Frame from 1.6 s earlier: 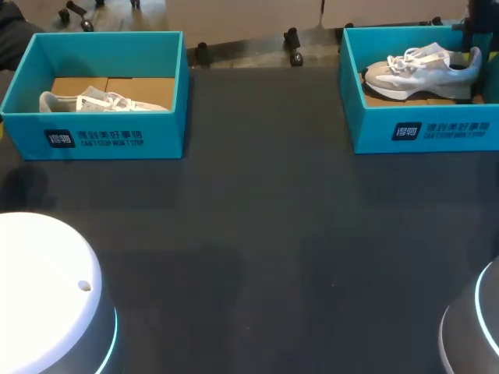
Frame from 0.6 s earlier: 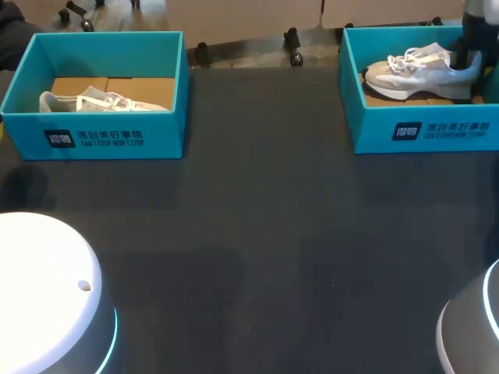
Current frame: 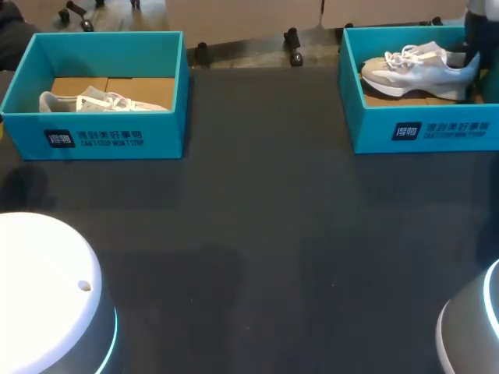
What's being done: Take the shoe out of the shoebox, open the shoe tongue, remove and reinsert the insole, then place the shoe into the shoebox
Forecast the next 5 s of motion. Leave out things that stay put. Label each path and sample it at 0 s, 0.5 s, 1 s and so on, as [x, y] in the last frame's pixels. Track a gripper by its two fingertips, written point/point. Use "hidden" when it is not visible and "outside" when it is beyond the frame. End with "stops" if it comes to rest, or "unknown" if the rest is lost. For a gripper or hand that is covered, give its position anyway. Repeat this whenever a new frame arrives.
white and beige sneaker: [421, 72] [429, 51] [437, 31] [444, 11] [422, 25] [400, 40] [377, 55] [340, 88] [302, 122] [282, 138] [278, 141]
robot's right gripper: [471, 78]/[477, 78] [481, 64]/[487, 64] [494, 34]/outside outside [494, 9]/outside [473, 27]/[480, 26] [450, 51]/[458, 50] [418, 80]/[426, 78] [380, 117]/[388, 116] [358, 138]/[366, 137] [358, 138]/[366, 137]

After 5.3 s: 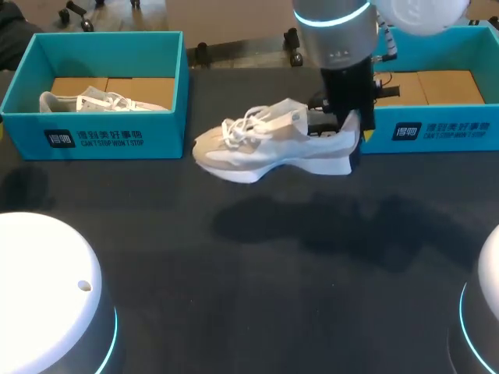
white and beige sneaker: [277, 143] [263, 182] [252, 211] [251, 225] [252, 232] stops
robot's right gripper: [357, 140]/[364, 140] [340, 183]/[347, 183] [332, 203]/[339, 202] [324, 220]/[331, 220] [322, 231]/[329, 231] [320, 234]/[327, 234] [303, 227]/[335, 224] [291, 211]/[332, 194] [284, 203]/[315, 173] [293, 212]/[309, 175] [303, 216]/[314, 180]

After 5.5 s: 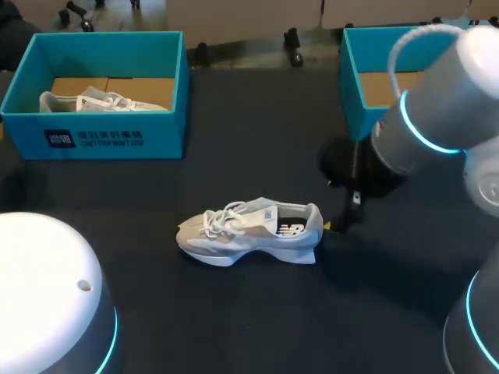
robot's left gripper: outside outside outside outside outside outside outside outside outside [5, 138]/outside [28, 131]/outside
robot's right gripper: [329, 228]/[333, 189] [334, 239]/[339, 199] [328, 245]/[332, 207] [321, 250]/[325, 213] [312, 251]/[315, 215] [301, 253]/[304, 217] [295, 251]/[298, 221] [298, 248]/[300, 218] [302, 246]/[304, 216] stops

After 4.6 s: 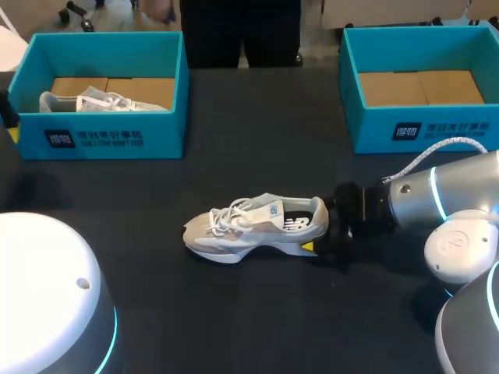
robot's left gripper: [13, 140]/outside [33, 129]/outside [46, 126]/[13, 155] [50, 123]/[22, 154] [67, 122]/[62, 153] [81, 140]/[98, 165] [97, 157]/[129, 173] [100, 160]/[135, 171] [123, 173]/[165, 172] [156, 182]/[200, 180] [189, 186]/[234, 184]

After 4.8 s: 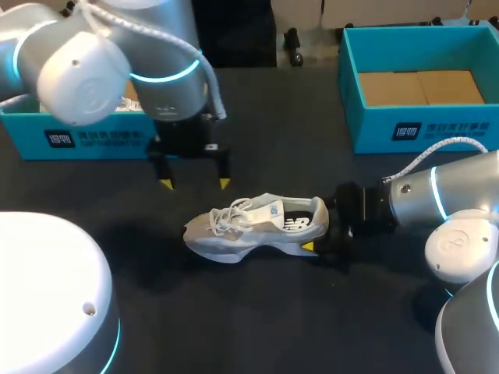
robot's left gripper: [176, 185]/[221, 183] [209, 190]/[253, 188] [229, 196]/[272, 198] [242, 202]/[285, 206] [241, 209]/[281, 213] [224, 207]/[265, 213] [220, 199]/[233, 201] [193, 195]/[195, 195] [187, 212]/[189, 212] [174, 213]/[199, 214] [169, 194]/[207, 203]

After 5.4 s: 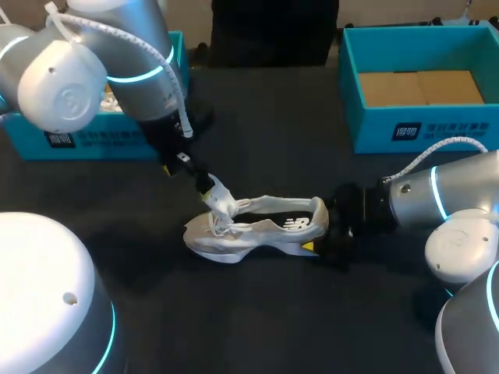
robot's left gripper: [176, 175]/[206, 195] [201, 157]/[213, 188] [234, 177]/[233, 187] [234, 181]/[234, 181] [238, 186]/[238, 186] [265, 197]/[265, 198] [289, 210]/[289, 211] [284, 214]/[284, 214] [282, 227]/[282, 227] [282, 226]/[279, 236] [284, 228]/[278, 242]

